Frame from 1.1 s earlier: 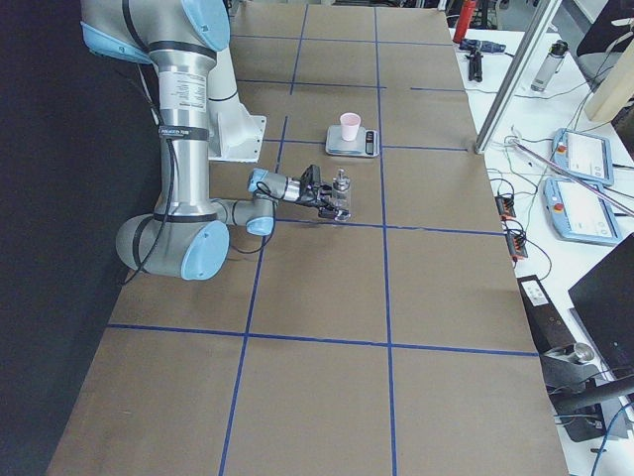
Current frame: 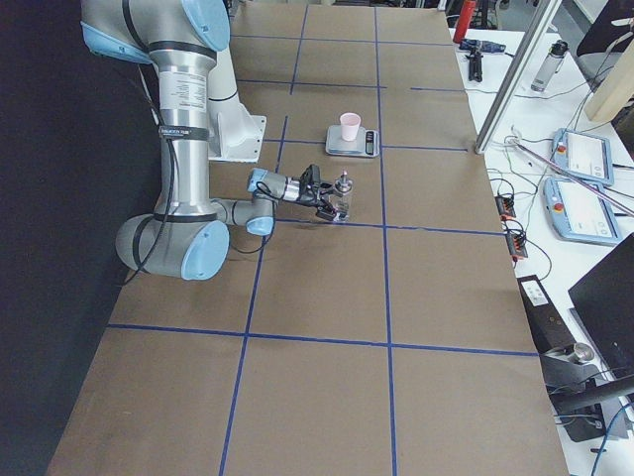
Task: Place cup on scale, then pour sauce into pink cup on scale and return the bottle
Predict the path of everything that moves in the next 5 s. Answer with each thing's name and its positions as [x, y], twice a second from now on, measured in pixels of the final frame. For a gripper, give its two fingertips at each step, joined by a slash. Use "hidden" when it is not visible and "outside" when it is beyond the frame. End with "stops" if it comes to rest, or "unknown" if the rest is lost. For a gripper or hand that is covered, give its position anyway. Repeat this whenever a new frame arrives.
robot's right gripper: [344, 196]/[346, 215] [344, 194]/[347, 213] [339, 192]/[341, 212] [327, 195]/[330, 215] [322, 207]/[325, 229] [324, 217]/[328, 239] [347, 235]/[351, 259] [373, 268]/[381, 296] [389, 296]/[396, 329] [369, 279]/[371, 313] [334, 293]/[335, 329]

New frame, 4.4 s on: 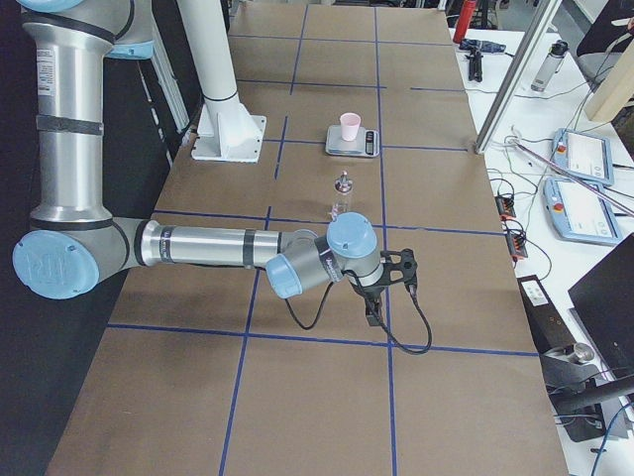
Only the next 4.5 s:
robot's right gripper: [376, 284]/[378, 318] [344, 287]/[346, 323] [309, 311]/[309, 349] [324, 305]/[324, 342] [334, 303]/[336, 339] [330, 308]/[332, 344] stops

